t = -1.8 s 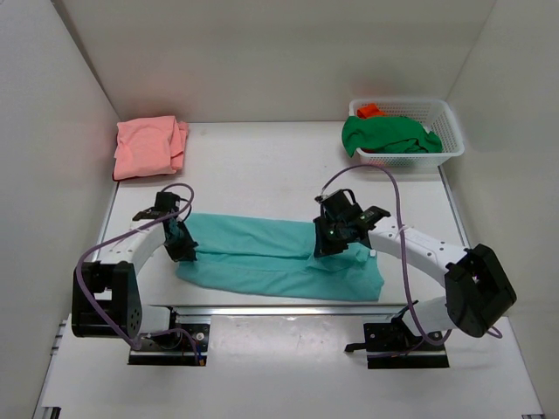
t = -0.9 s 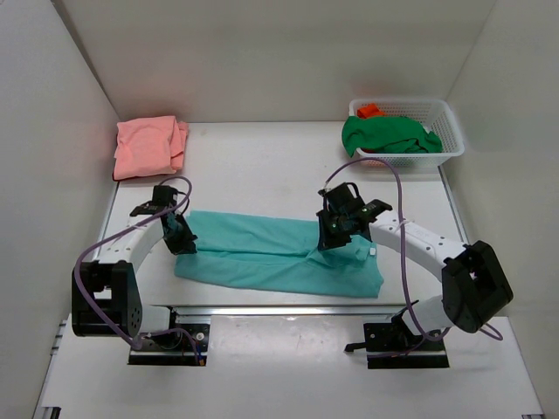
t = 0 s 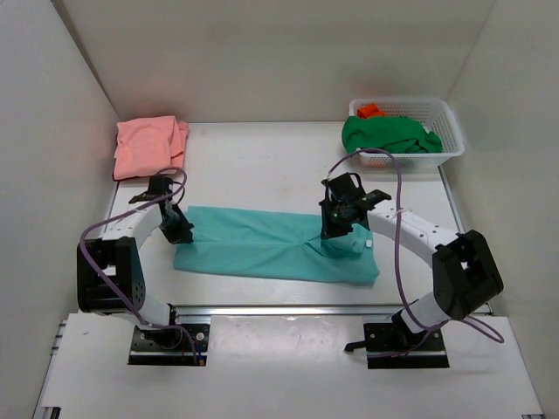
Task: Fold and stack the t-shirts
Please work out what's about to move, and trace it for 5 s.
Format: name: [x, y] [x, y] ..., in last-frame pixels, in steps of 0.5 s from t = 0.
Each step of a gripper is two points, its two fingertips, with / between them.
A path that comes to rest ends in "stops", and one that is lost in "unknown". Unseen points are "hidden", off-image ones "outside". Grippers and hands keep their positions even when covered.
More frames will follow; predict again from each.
teal t-shirt: [276, 244] [276, 244] [276, 244] [264, 234] [259, 230] [259, 230] [259, 230] [264, 218] [267, 211] stops
robot's left gripper: [191, 240]/[191, 240] [192, 219]/[198, 215] [203, 226]/[210, 223] [209, 253]/[214, 252] [237, 276]/[238, 275] [255, 200]/[256, 199] [266, 192]/[267, 192] [252, 176]/[252, 175] [255, 165]/[257, 163] [240, 186]/[248, 180] [226, 289]/[242, 282]
robot's right gripper: [322, 236]/[324, 236] [329, 224]/[337, 223] [335, 246]/[343, 246] [302, 203]/[309, 203] [288, 171]/[294, 170] [291, 183]/[293, 183] [258, 274]/[259, 273] [279, 258]/[280, 257] [289, 248]/[291, 247] [296, 227]/[303, 224] [309, 272]/[320, 272]

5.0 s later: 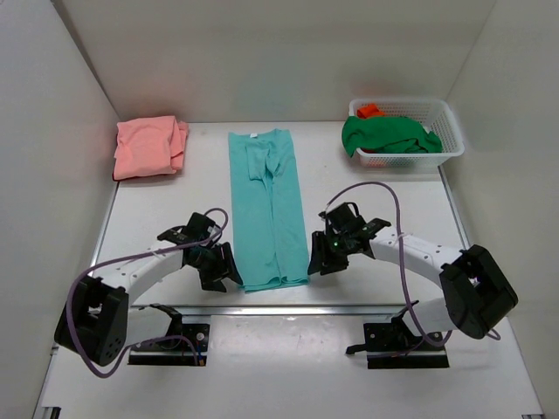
teal t-shirt: [267, 211] [267, 211] [266, 208] [265, 189] [264, 180] [264, 178] [264, 177] [264, 177] [264, 177] [269, 187] [276, 205]
robot's left gripper: [227, 289]/[242, 282] [235, 283]/[245, 277] [239, 276]/[239, 276] [236, 230]/[236, 230] [232, 202]/[232, 202] [230, 185]/[234, 180] [231, 202]/[237, 192] [227, 225]/[236, 216] [237, 227]/[237, 227] [235, 217]/[235, 217] [238, 241]/[238, 241]
robot's right gripper: [309, 272]/[320, 272] [302, 282]/[313, 283] [304, 277]/[306, 277] [299, 231]/[301, 231] [298, 197]/[300, 197] [293, 170]/[300, 171] [301, 198]/[310, 200] [297, 220]/[308, 222] [297, 221]/[299, 221] [303, 207]/[305, 208] [311, 250]/[313, 250]

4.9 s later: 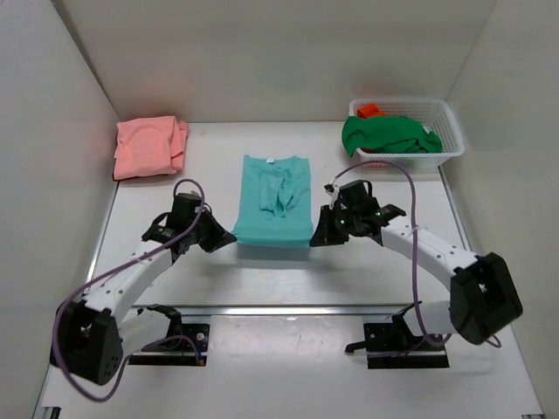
teal t-shirt: [275, 203] [279, 211] [281, 208] [281, 203] [281, 203] [272, 198] [253, 189] [226, 169] [198, 150] [163, 141] [151, 140]
robot's left gripper: [235, 238]/[235, 238] [237, 252]/[237, 252] [244, 196]/[244, 196] [233, 169]/[233, 169] [238, 204]/[252, 196] [253, 209]/[259, 208] [245, 194]/[245, 194] [197, 147]/[198, 147] [174, 132]/[175, 132] [129, 125]/[129, 125] [101, 122]/[118, 117]
robot's right gripper: [310, 243]/[312, 243] [315, 259]/[317, 260] [317, 195]/[319, 196] [309, 159]/[318, 162] [327, 175]/[337, 178] [340, 178]/[350, 181] [344, 177]/[352, 180] [329, 185]/[337, 186] [319, 197]/[325, 199] [301, 191]/[307, 193] [298, 193]/[304, 194]

